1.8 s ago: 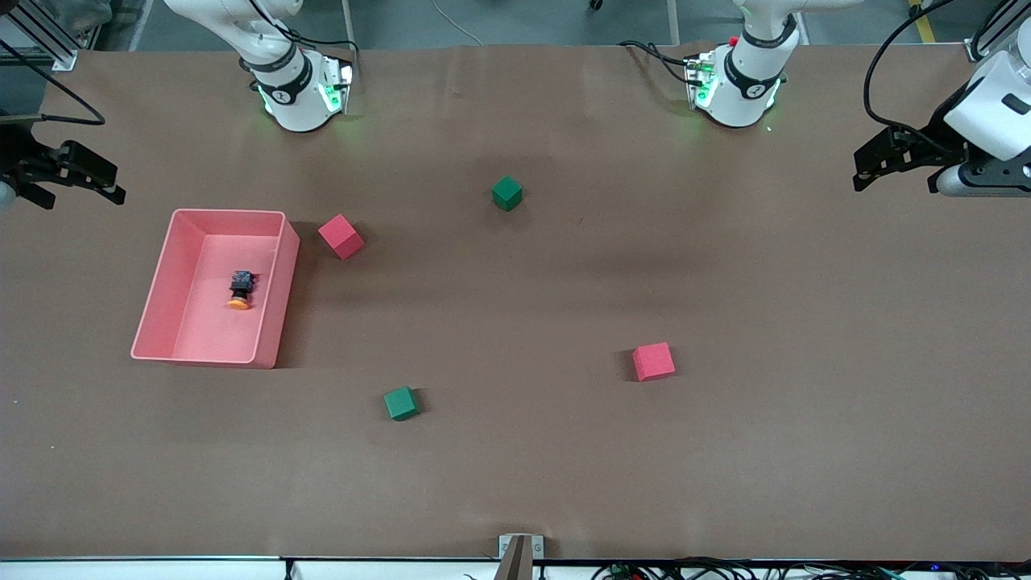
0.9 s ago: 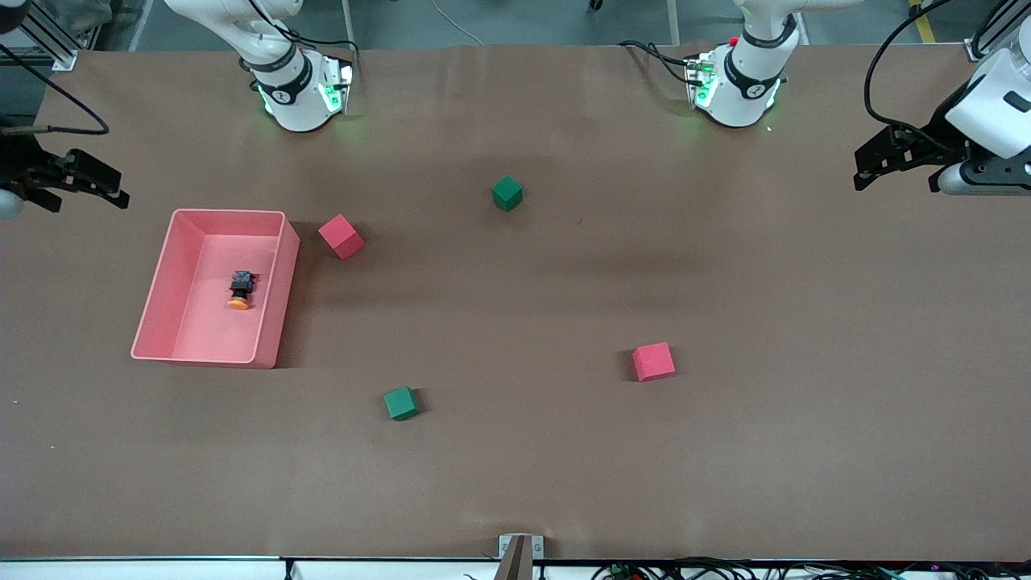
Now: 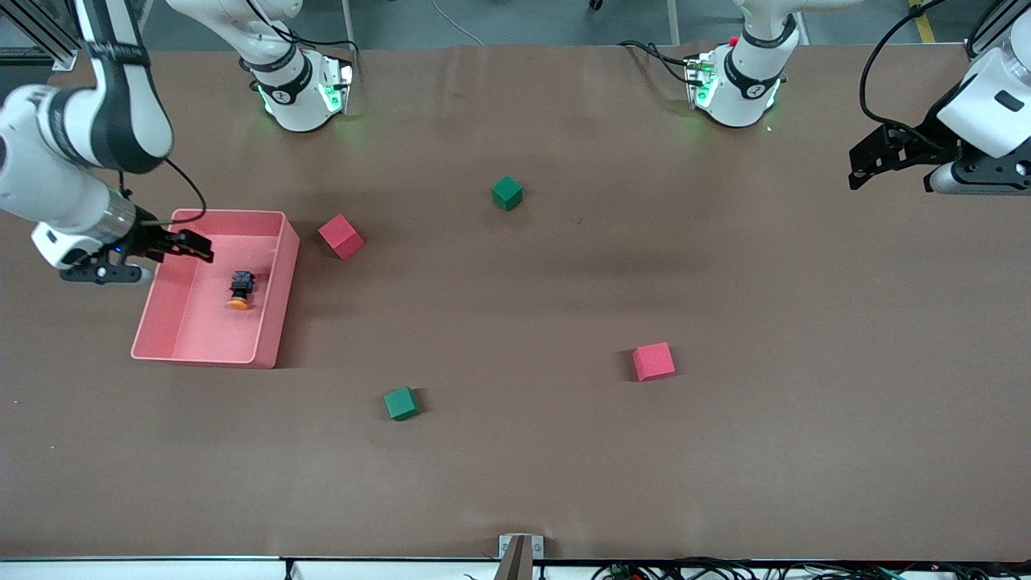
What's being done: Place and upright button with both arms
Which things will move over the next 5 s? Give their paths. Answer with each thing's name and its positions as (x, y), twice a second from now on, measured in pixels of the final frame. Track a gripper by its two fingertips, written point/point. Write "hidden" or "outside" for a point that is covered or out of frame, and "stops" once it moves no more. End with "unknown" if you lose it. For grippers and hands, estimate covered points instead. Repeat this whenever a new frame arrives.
black push button with orange cap: (240, 290) (240, 290) (240, 290) (240, 290) (240, 290) (226, 296) (223, 298) (255, 297) (394, 290) (493, 288) hidden
robot's right gripper: (162, 257)/(208, 257) (201, 283)/(242, 284) (213, 288)/(252, 290) (221, 290)/(253, 292) (231, 293)/(248, 293) (222, 295)/(239, 295) (203, 294)/(221, 294) (237, 298)/(259, 298) (395, 288)/(417, 288) (480, 287)/(499, 288) (513, 293)/(532, 293)

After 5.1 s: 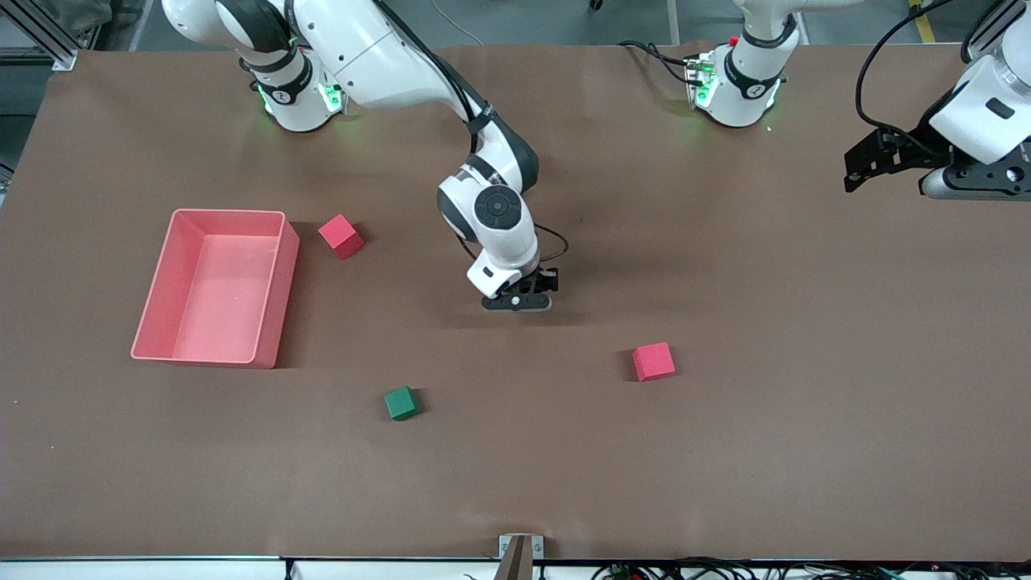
robot's left gripper: (848, 188)/(917, 190) (848, 189)/(916, 191) (848, 189)/(916, 191) (848, 198)/(916, 200) (788, 228)/(851, 228) (701, 249)/(758, 244) (606, 275)/(656, 262) (557, 299)/(600, 284) (521, 295)/(562, 282) (509, 306)/(549, 294) (507, 305)/(545, 295)
robot's right gripper: (519, 293)/(537, 293) (512, 295)/(547, 293) (453, 304)/(500, 310) (322, 286)/(376, 301) (172, 252)/(235, 261) (71, 227)/(137, 230) (66, 226)/(131, 227) (64, 231)/(129, 232) (68, 236)/(130, 236) (45, 208)/(110, 207) (39, 194)/(103, 191)

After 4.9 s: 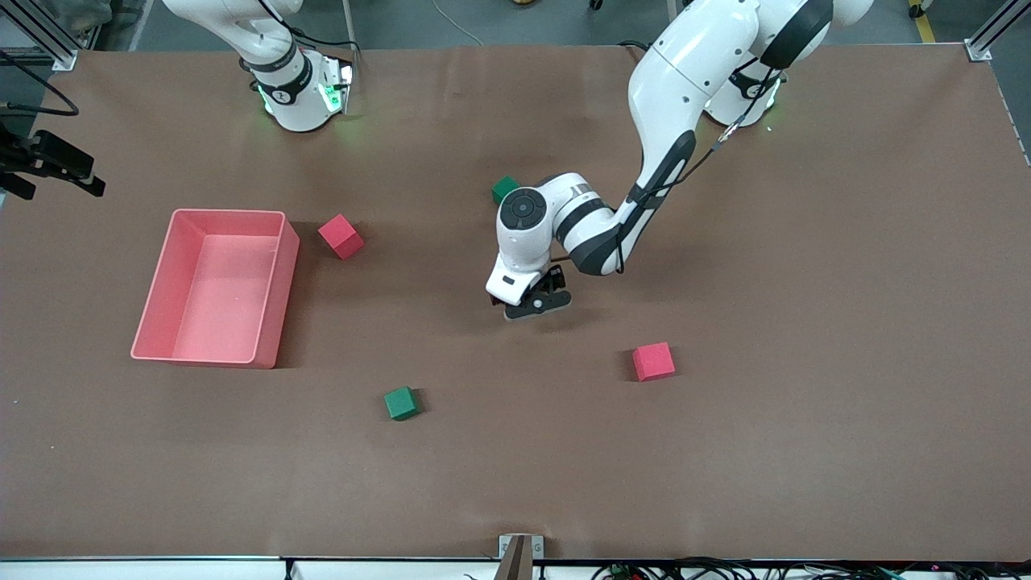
black push button with orange cap: hidden hidden hidden hidden hidden hidden hidden hidden hidden (810, 332) (837, 341)
robot's left gripper: (507, 305)/(546, 294) (509, 309)/(543, 300) (514, 311)/(539, 304) (514, 307)/(536, 301) (519, 308)/(534, 304) (552, 311)/(565, 303) (608, 314)/(620, 302) (678, 305)/(687, 290) (752, 318)/(759, 303) (802, 333)/(808, 317) (846, 352)/(849, 335)
robot's right gripper: (36, 193)/(100, 191) (44, 196)/(108, 192) (57, 201)/(122, 196) (68, 207)/(132, 201) (70, 206)/(133, 200) (72, 209)/(135, 202) (76, 209)/(139, 203) (83, 211)/(146, 203) (84, 214)/(147, 206) (87, 217)/(149, 209) (94, 220)/(157, 212)

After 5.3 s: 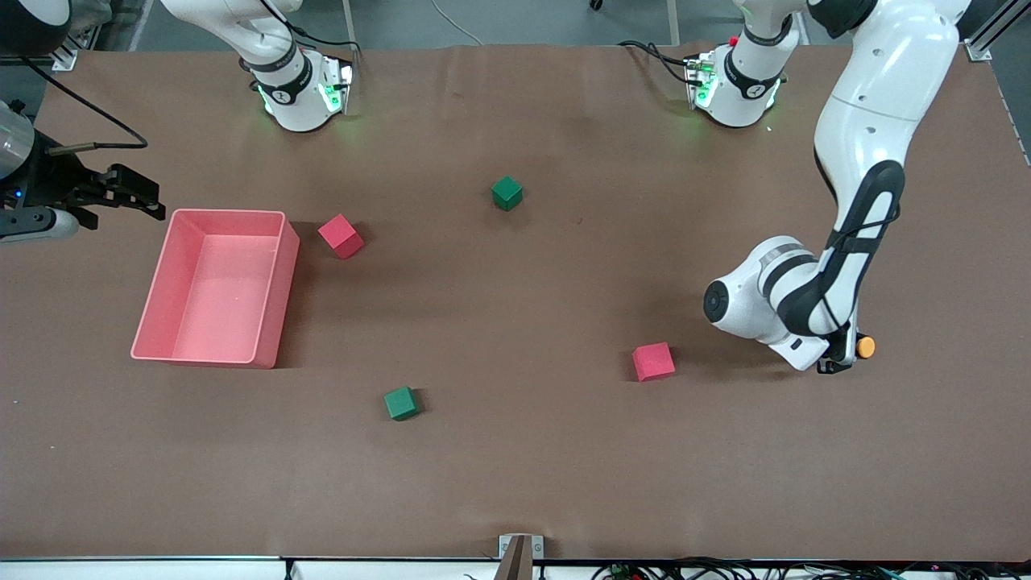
black push button with orange cap: (854, 346) (870, 348) (885, 349) (894, 351) (900, 352) (900, 351) (899, 350) (899, 350) (899, 350) (899, 350) hidden
robot's left gripper: (864, 356)/(865, 340) (904, 362)/(904, 346) (909, 360)/(907, 345) (916, 360)/(914, 344) (917, 362)/(916, 346) (916, 368)/(914, 340) (912, 372)/(910, 330) (919, 367)/(917, 324) (933, 371)/(932, 326) (950, 377)/(951, 329) (962, 385)/(968, 334)

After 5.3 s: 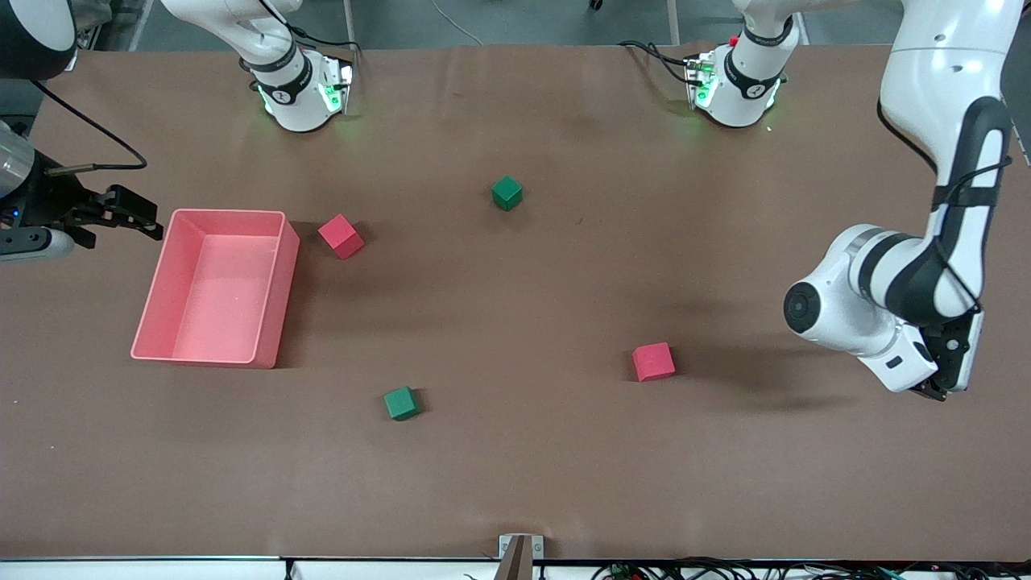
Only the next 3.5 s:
robot's left gripper: (963, 386)/(975, 333) (925, 376)/(955, 327) (876, 339)/(922, 301) (863, 293)/(913, 261) (854, 271)/(905, 243) (847, 250)/(908, 239) (855, 234)/(921, 230) (851, 225)/(917, 224)
robot's right gripper: (96, 242)/(158, 234) (97, 242)/(159, 234) (92, 245)/(155, 237) (72, 246)/(137, 241) (68, 246)/(132, 241) (63, 239)/(126, 235) stops

